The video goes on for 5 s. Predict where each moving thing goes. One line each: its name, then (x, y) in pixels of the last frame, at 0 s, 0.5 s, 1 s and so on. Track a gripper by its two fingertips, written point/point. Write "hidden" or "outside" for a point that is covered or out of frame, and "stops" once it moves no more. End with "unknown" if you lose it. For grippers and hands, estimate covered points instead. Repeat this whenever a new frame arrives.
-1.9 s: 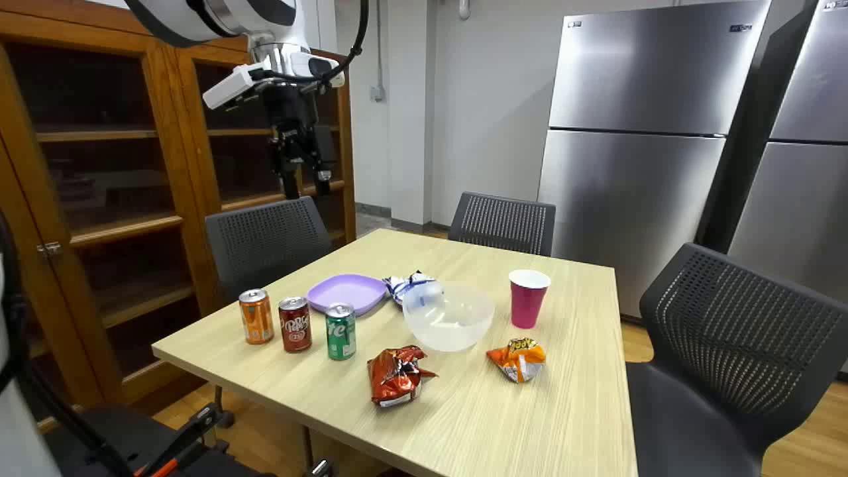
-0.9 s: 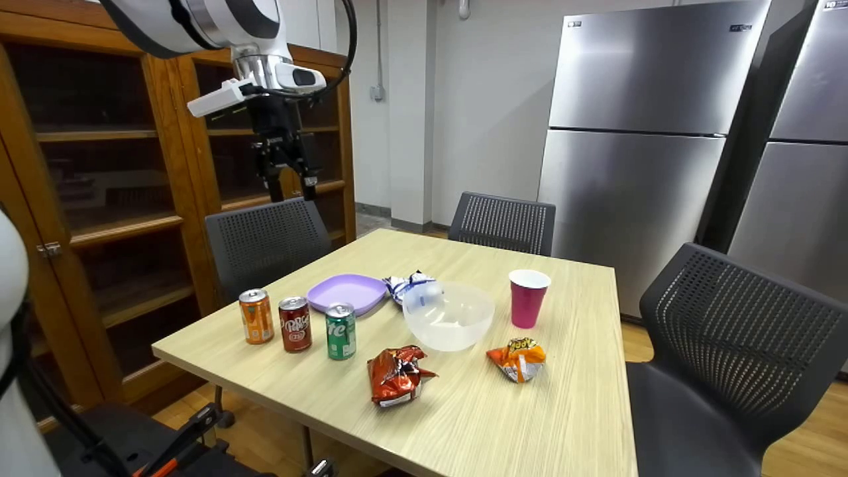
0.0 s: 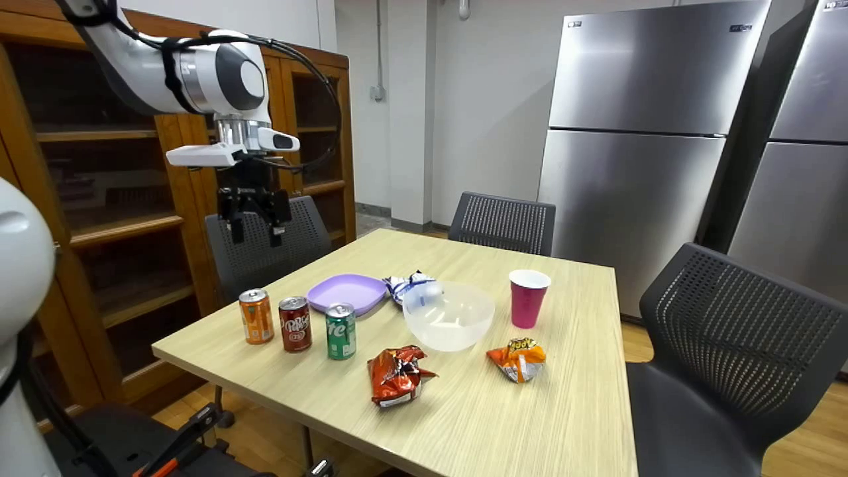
orange soda can: (256, 317) (256, 317) (256, 317) (256, 317) (256, 317) (256, 317) (255, 317) (253, 313) (267, 286) (292, 264) (312, 259)
gripper: (277, 245)/(241, 242) (262, 268)/(224, 265) (260, 278)/(222, 276) (269, 285)/(233, 282) (267, 294)/(231, 292) (271, 300)/(235, 298) (267, 306)/(240, 304) (265, 304)/(241, 302) (276, 278)/(253, 276) (302, 256)/(281, 254) (321, 251)/(302, 249)

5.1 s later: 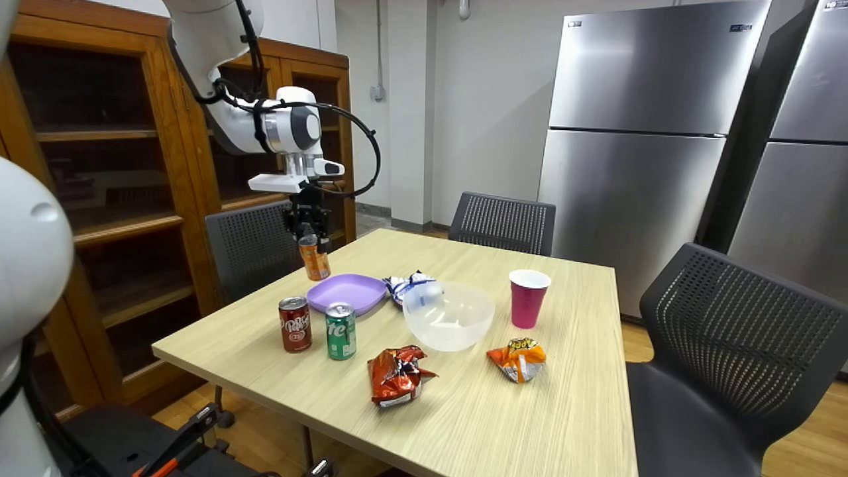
orange soda can: (314, 258) (321, 259) (325, 265) (326, 272) (325, 279) stops
gripper: (323, 251)/(303, 249) (329, 252)/(311, 250) (334, 258)/(316, 256) (332, 268)/(316, 264) (332, 274)/(316, 270) (334, 272)/(314, 266) (333, 262)/(311, 256) (323, 241)/(298, 236) (322, 242)/(297, 238) (321, 243)/(297, 239) (314, 251)/(289, 246)

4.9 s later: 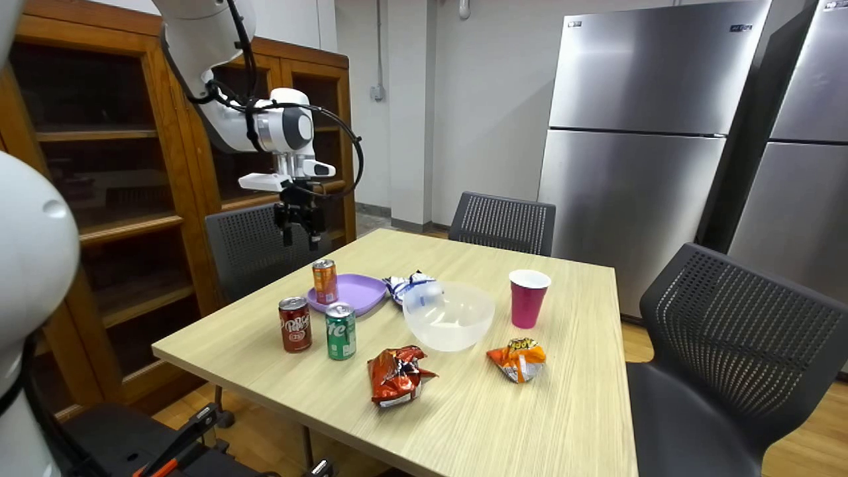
dark red Dr Pepper can: (295, 325) (295, 325) (295, 325) (295, 325) (295, 325) (294, 324) (294, 316) (300, 294) (319, 268) (339, 258) (344, 260)
gripper: (315, 249)/(290, 245) (311, 260)/(283, 256) (317, 280)/(286, 277) (318, 300)/(287, 296) (316, 308)/(283, 304) (311, 315)/(282, 311) (308, 314)/(286, 312) (314, 287)/(292, 284) (334, 262)/(314, 259) (352, 254)/(334, 250) (357, 257)/(341, 252)

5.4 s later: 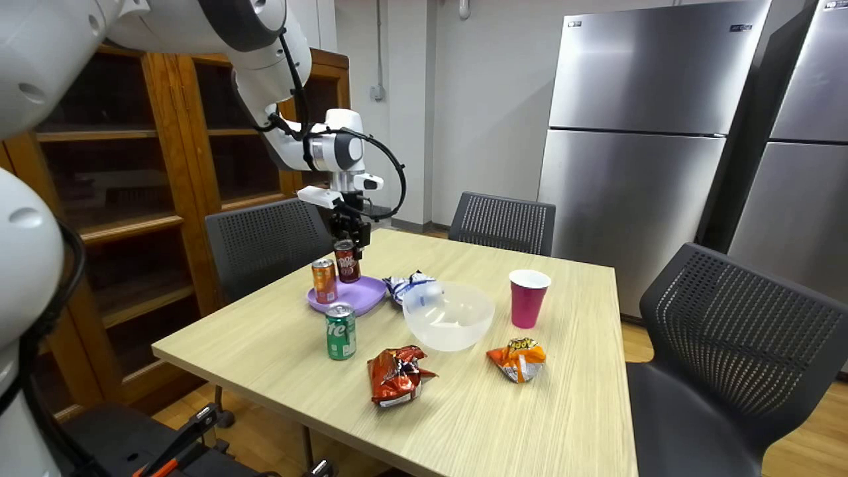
gripper: (359, 259)/(344, 254) (363, 264)/(350, 258) (365, 271)/(354, 265) (369, 266)/(354, 259) (371, 251)/(354, 243) (369, 240)/(349, 233) (365, 241)/(338, 238) (362, 251)/(328, 249) (357, 265)/(318, 263) (355, 270)/(316, 268) (355, 271)/(315, 269)

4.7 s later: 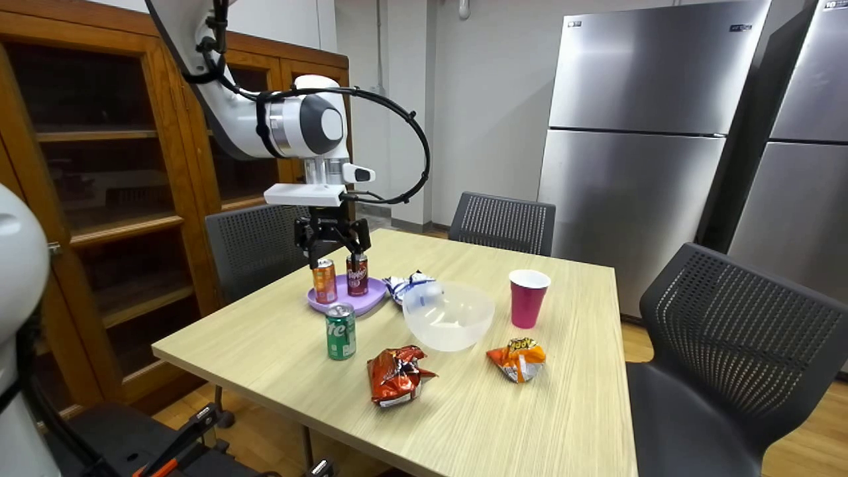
green Sprite can: (341, 331) (341, 331) (341, 331) (341, 331) (340, 331) (340, 331) (339, 327) (338, 310) (335, 293) (335, 278) (341, 275)
gripper: (355, 270)/(316, 268) (354, 274)/(314, 273) (349, 284)/(309, 284) (357, 294)/(317, 294) (359, 310)/(319, 309) (358, 319)/(317, 318) (352, 325)/(325, 324) (352, 315)/(325, 315) (347, 288)/(321, 288) (346, 270)/(321, 270) (352, 270)/(328, 270)

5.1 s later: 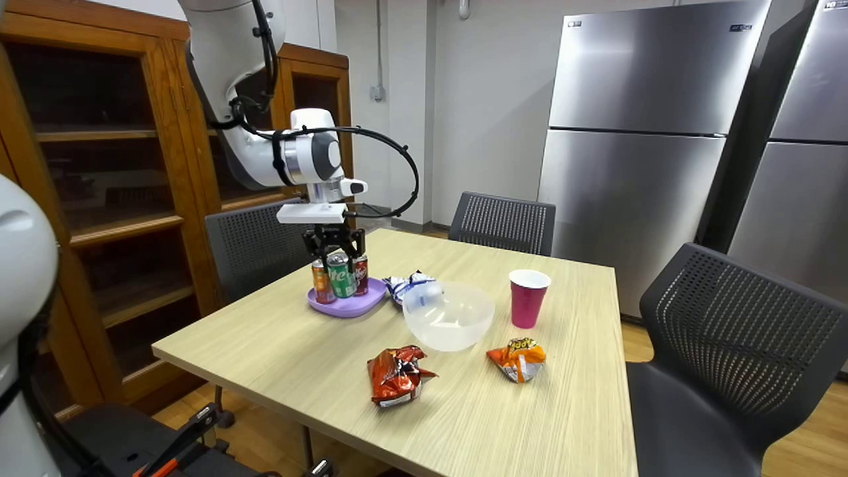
gripper: (352, 271)/(329, 271) (356, 275)/(334, 275) (357, 279)/(335, 280) (361, 278)/(332, 279) (364, 260)/(331, 261) (365, 238)/(332, 238) (369, 232)/(338, 230) stops

